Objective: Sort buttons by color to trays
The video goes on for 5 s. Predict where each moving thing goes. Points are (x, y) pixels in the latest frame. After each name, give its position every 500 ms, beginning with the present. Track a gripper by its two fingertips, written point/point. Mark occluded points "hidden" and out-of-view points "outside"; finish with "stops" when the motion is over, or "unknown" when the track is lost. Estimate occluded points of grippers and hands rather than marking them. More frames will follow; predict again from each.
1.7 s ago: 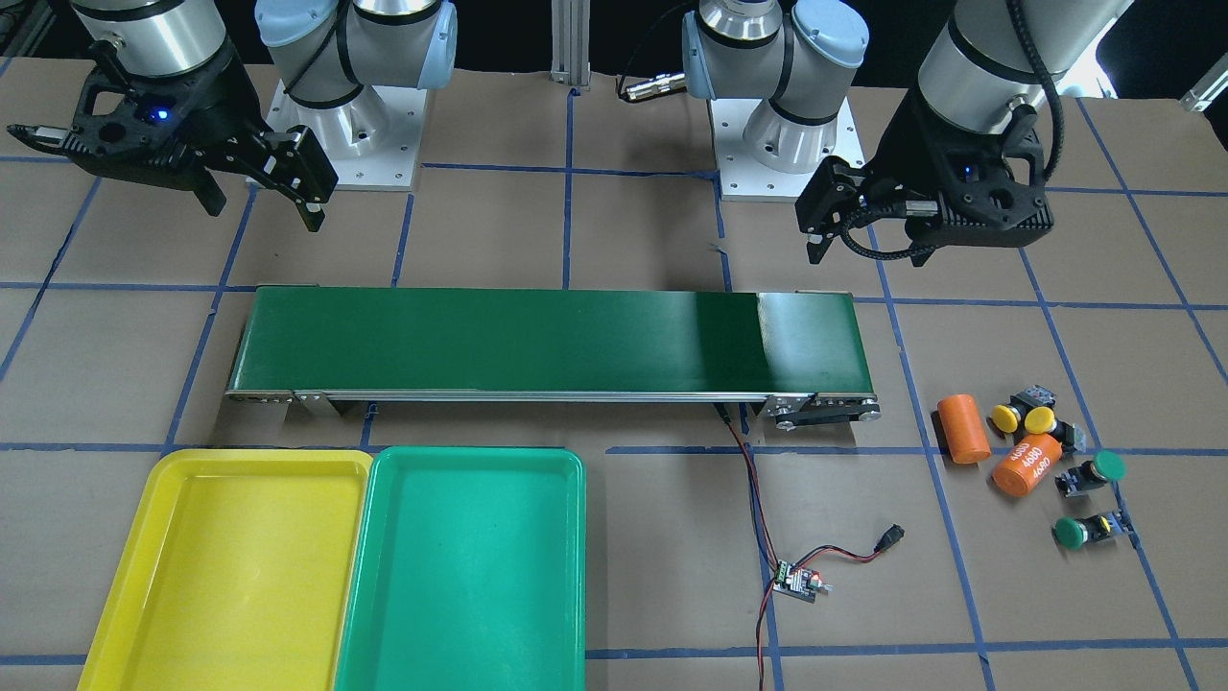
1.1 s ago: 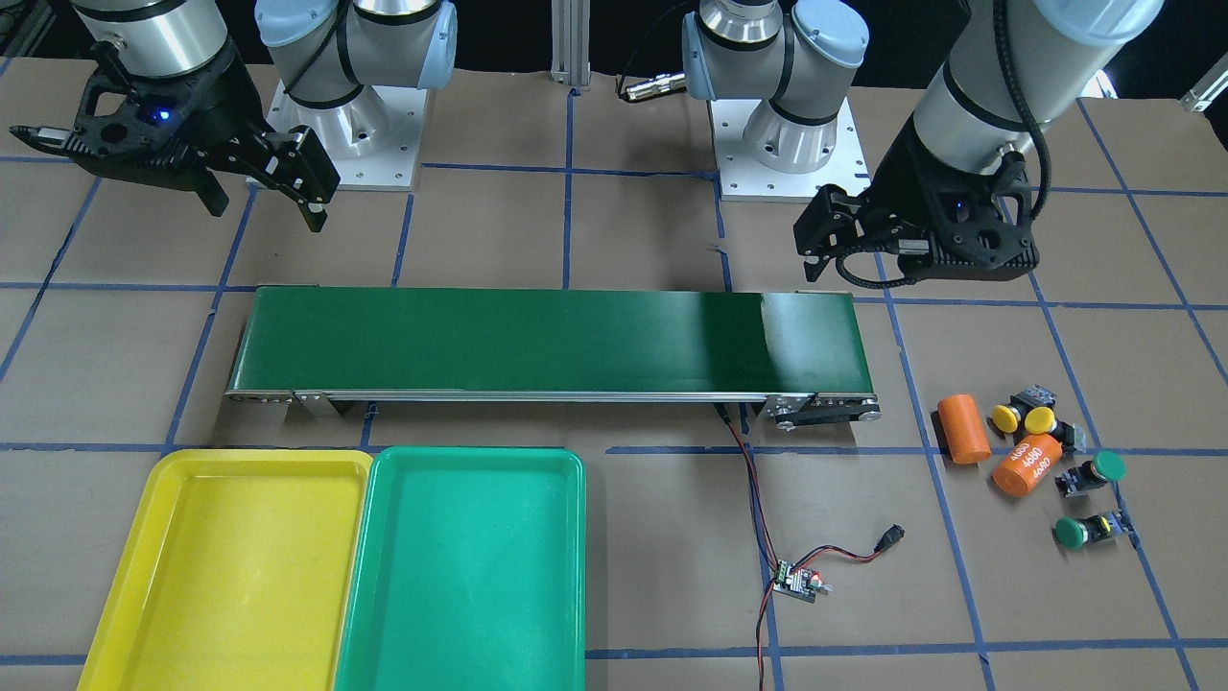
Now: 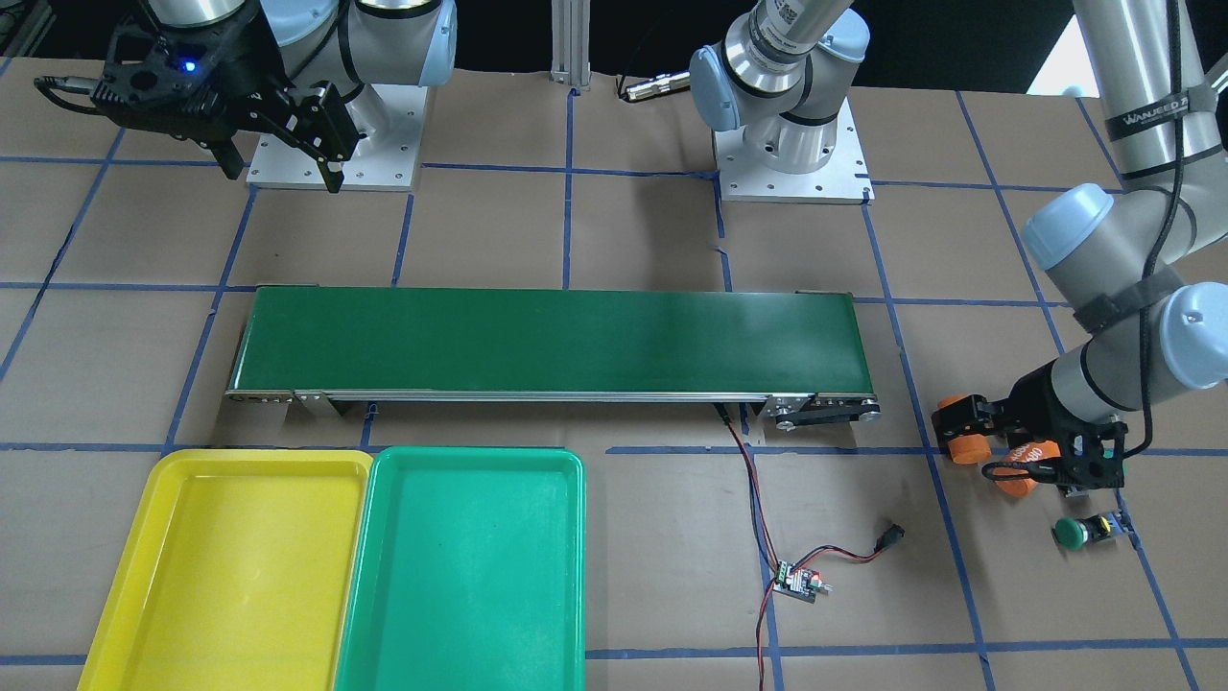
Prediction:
plain orange cylinder: (963, 428) (962, 431) (961, 433) (900, 396) (840, 359) (789, 329) (777, 333) (766, 337) (753, 340) (740, 340) (726, 340)
robot's left gripper: (1003, 441)/(939, 435) (994, 436)/(934, 430) (963, 431)/(930, 427) (935, 426)/(900, 410) (843, 366)/(818, 337) (799, 346)/(788, 314) (806, 354)/(789, 300) (897, 371)/(861, 306) (1032, 463)/(978, 404) (1044, 493)/(991, 441) (1039, 498)/(991, 446)
robot's right gripper: (336, 189)/(244, 176) (348, 169)/(255, 157) (349, 166)/(257, 155) (347, 165)/(254, 153) (345, 166)/(252, 154) (344, 167)/(251, 155) stops

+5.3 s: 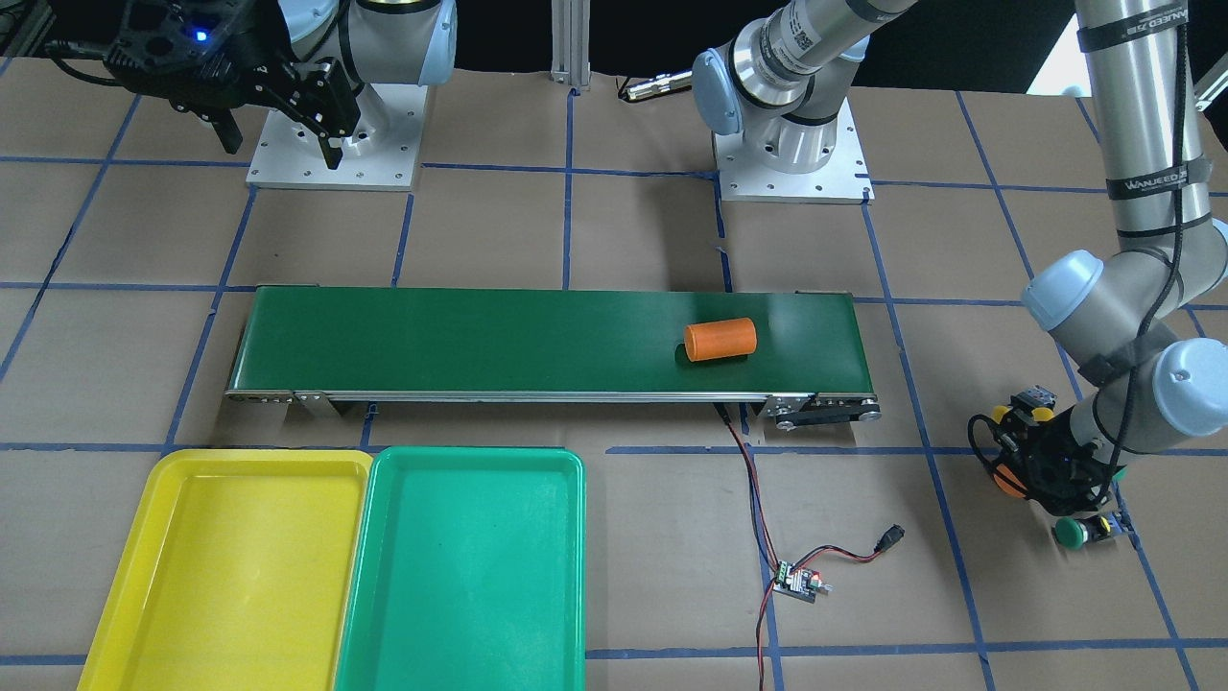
plain orange cylinder: (719, 340) (706, 339) (692, 338) (679, 338) (666, 338) (652, 338) (639, 338) (627, 338) (614, 337) (601, 336) (589, 336)
orange cylinder marked 4680: (1026, 464) (934, 407) (842, 349) (784, 318) (770, 320) (756, 322) (743, 322) (730, 322) (719, 322) (707, 322) (694, 322)
green push button: (1090, 474) (1090, 474) (1090, 474) (1090, 474) (1090, 474) (1090, 474) (1090, 474) (1090, 474) (1090, 470) (1090, 464) (1019, 427)
robot's left gripper: (1027, 495)/(994, 459) (968, 441)/(944, 408) (812, 342)/(801, 309) (767, 346)/(760, 314) (816, 358)/(796, 299) (1008, 396)/(960, 339) (1161, 469)/(1090, 420) (1156, 491)/(1085, 455) (1124, 479)/(1059, 450) (1104, 469)/(1075, 458) (1052, 413)/(1021, 406)
robot's right gripper: (334, 166)/(242, 150) (342, 160)/(254, 144) (342, 154)/(253, 140) (341, 150)/(252, 135) (341, 149)/(254, 134) (344, 150)/(257, 135) (345, 151)/(258, 136) (344, 152)/(258, 136) (345, 149)/(258, 134) (349, 146)/(263, 131) (364, 145)/(279, 134)

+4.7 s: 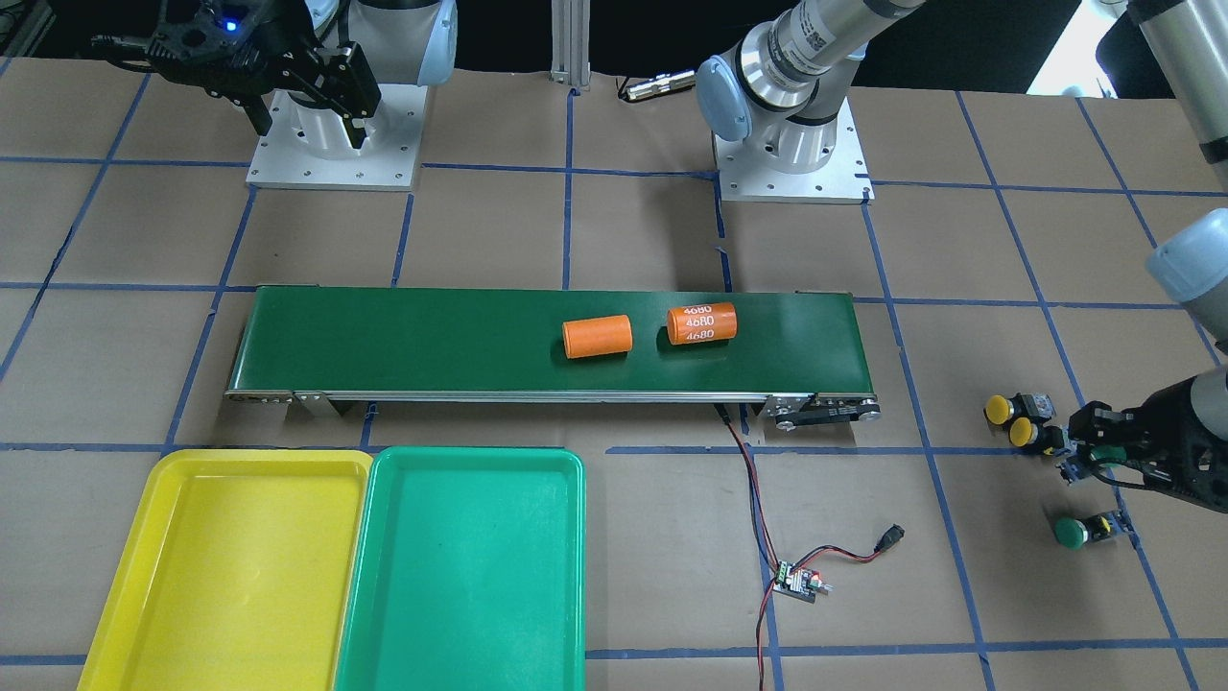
plain orange cylinder: (597, 336) (584, 336) (571, 336) (559, 336) (547, 336) (535, 336) (522, 336) (509, 336) (497, 336) (484, 336) (471, 336)
orange cylinder marked 4680: (702, 322) (690, 322) (677, 322) (665, 322) (653, 323) (640, 324) (628, 325) (618, 327) (606, 329) (594, 331) (582, 333)
green push button: (1090, 463) (978, 406) (865, 349) (808, 336) (783, 337) (768, 335) (752, 334) (735, 335) (715, 337) (689, 340) (664, 343)
robot's left gripper: (1101, 459)/(1071, 449) (996, 376)/(966, 372) (867, 318)/(838, 318) (819, 318)/(791, 318) (792, 321)/(764, 317) (783, 319)/(756, 310) (778, 321)/(721, 301) (752, 319)/(687, 295) (714, 308)/(649, 293) (773, 320)/(707, 311) (980, 365)/(909, 358)

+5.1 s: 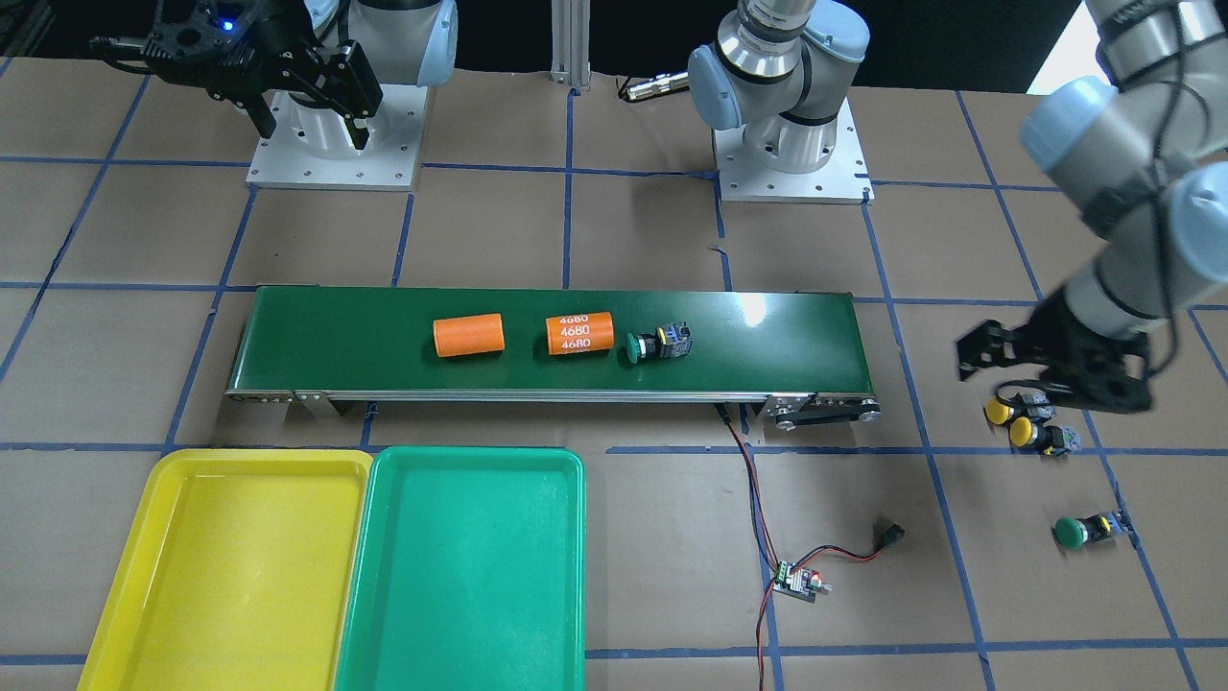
plain orange cylinder: (468, 336) (456, 336) (443, 336) (430, 336) (416, 336) (403, 335) (389, 335) (375, 334) (360, 334) (345, 334) (331, 334)
orange cylinder marked 4680: (579, 334) (567, 333) (554, 332) (541, 332) (527, 332) (514, 332) (500, 332) (487, 332) (472, 332) (458, 332) (446, 332)
green push button: (658, 344) (646, 344) (633, 344) (620, 344) (608, 344) (594, 344) (581, 344) (567, 343) (554, 343) (540, 342) (527, 342)
green push button: (1090, 530) (1090, 530) (1090, 530) (1089, 529) (1080, 523) (992, 456) (903, 390) (824, 336) (789, 335) (753, 334) (739, 334)
robot's left gripper: (1028, 382)/(954, 373) (1150, 484)/(1072, 454) (1166, 537)/(1093, 493) (1140, 540)/(1071, 499) (1105, 536)/(1060, 508) (1076, 505)/(1052, 491) (994, 423)/(969, 412) (818, 322)/(794, 319) (781, 323)/(757, 322) (848, 336)/(778, 335) (1017, 406)/(943, 398)
robot's right gripper: (361, 147)/(276, 136) (360, 148)/(275, 136) (357, 145)/(272, 132) (360, 110)/(276, 97) (369, 59)/(287, 46) (369, 51)/(288, 38) (365, 73)/(285, 57) (385, 117)/(339, 83) (373, 162)/(359, 115) (397, 225)/(388, 172) (459, 306)/(449, 248)

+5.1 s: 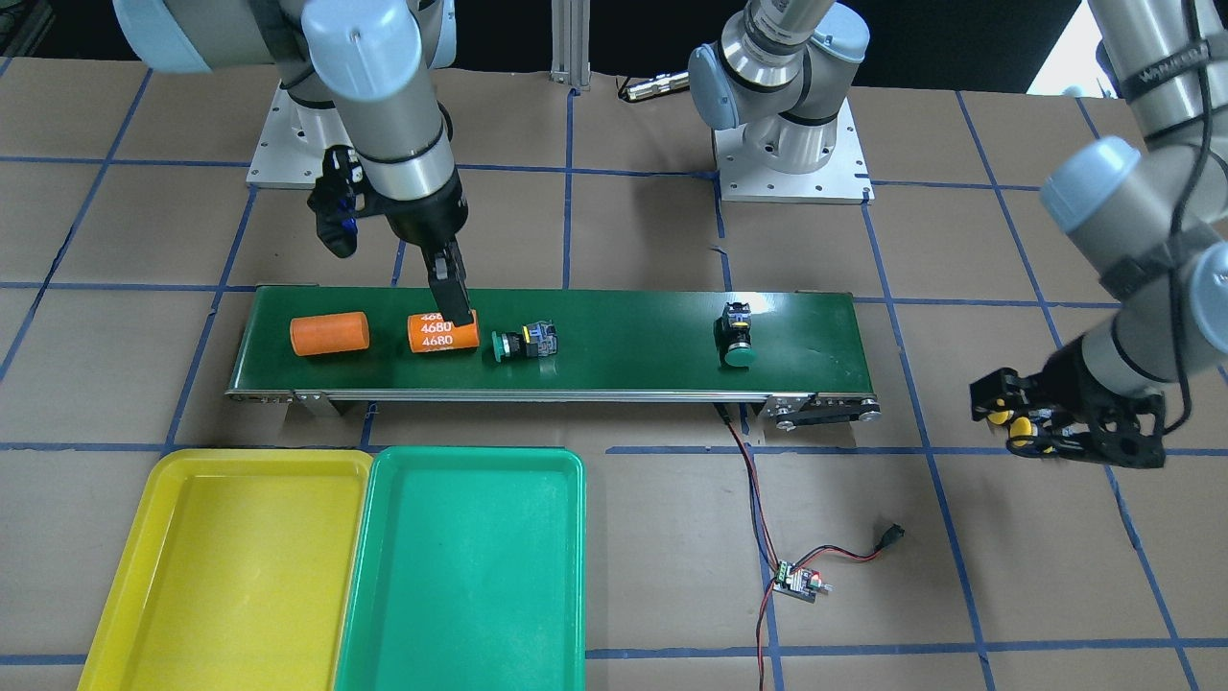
plain orange cylinder: (328, 334) (314, 334) (299, 334) (284, 334) (269, 333) (253, 333) (233, 333) (201, 361) (169, 389) (158, 392) (154, 388)
orange cylinder marked 4680: (443, 332) (429, 331) (414, 330) (399, 330) (384, 330) (369, 330) (351, 330) (337, 330) (324, 330) (309, 330) (295, 329)
green push button: (524, 342) (509, 342) (495, 342) (481, 342) (470, 348) (461, 358) (455, 411) (462, 459) (468, 507) (470, 518) (470, 518)
green push button: (737, 334) (723, 334) (710, 334) (696, 334) (682, 334) (668, 334) (654, 334) (640, 334) (627, 334) (613, 334) (600, 334)
yellow push button: (1042, 438) (1042, 438) (1042, 438) (1045, 440) (1044, 441) (1042, 441) (1030, 430) (913, 387) (797, 344) (760, 340) (747, 347)
robot's left gripper: (1046, 422)/(973, 413) (1082, 451)/(1015, 438) (1077, 452)/(1012, 438) (1076, 452)/(1012, 435) (1080, 448)/(1017, 432) (1071, 451)/(1012, 439) (1056, 441)/(1004, 433) (925, 376)/(869, 367) (808, 330)/(754, 325) (796, 341)/(733, 337) (840, 353)/(773, 351)
robot's right gripper: (463, 321)/(453, 262) (485, 340)/(477, 280) (507, 339)/(496, 279) (487, 351)/(478, 292) (476, 343)/(471, 309) (471, 350)/(468, 329) (469, 422)/(466, 399) (470, 507)/(466, 482) (453, 512)/(443, 446) (445, 398)/(422, 332) (442, 284)/(382, 244)

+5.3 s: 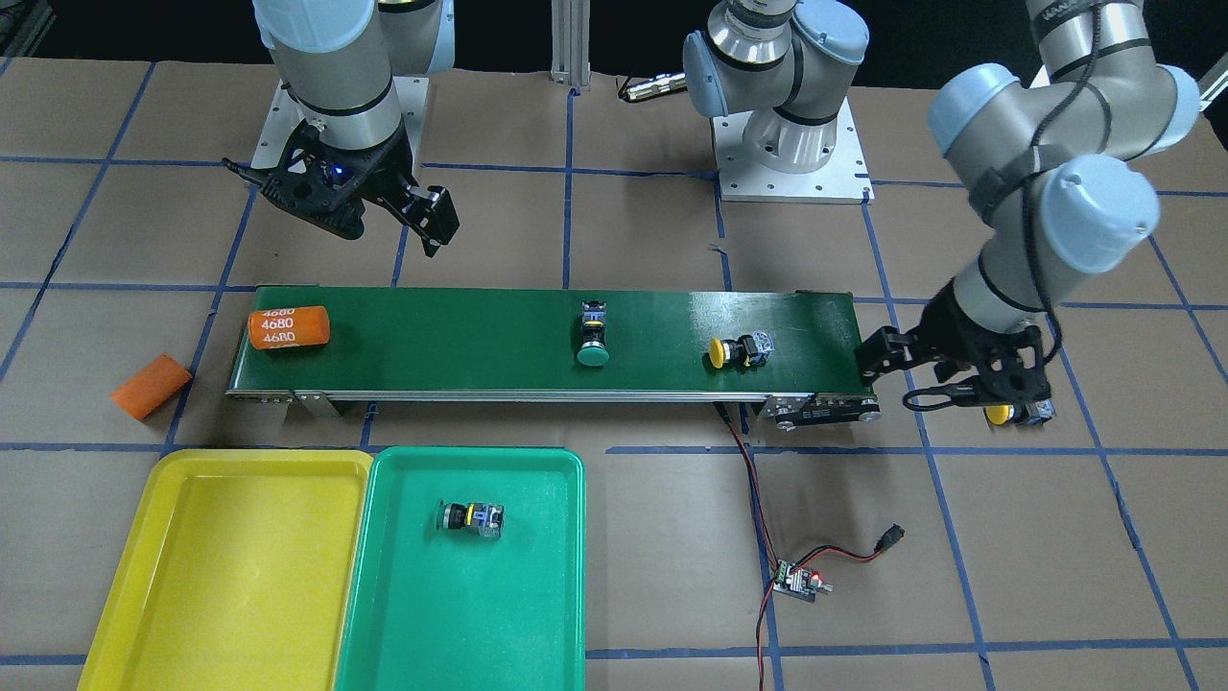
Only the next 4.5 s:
orange cylinder marked 4680: (288, 328) (273, 328) (256, 337) (234, 365) (212, 393) (199, 408) stops
green push button: (593, 334) (578, 334) (564, 334) (550, 334) (537, 334) (524, 334) (512, 334) (483, 385) (449, 453) (416, 522)
yellow push button: (741, 351) (727, 351) (714, 351) (700, 350) (687, 350) (674, 349) (661, 349) (648, 349) (634, 349) (621, 349)
yellow push button: (1019, 409) (1019, 409) (1018, 408) (1017, 404) (1016, 400) (978, 384) (895, 355) (843, 347) (800, 345) (757, 344)
robot's left gripper: (922, 374)/(854, 377) (1052, 404)/(988, 403) (1063, 423)/(1002, 422) (1059, 416)/(1001, 416) (1042, 415)/(987, 414) (1036, 399)/(988, 394) (945, 370)/(893, 367) (815, 331)/(764, 336) (787, 340)/(731, 346) (820, 334)/(749, 336)
robot's right gripper: (432, 253)/(364, 220) (436, 234)/(361, 214) (472, 250)/(397, 240) (520, 289)/(449, 286) (545, 299)/(477, 299) (545, 308)/(482, 306) (537, 312)/(488, 311) (511, 332)/(487, 330) (478, 418)/(451, 415) (419, 502)/(391, 498)

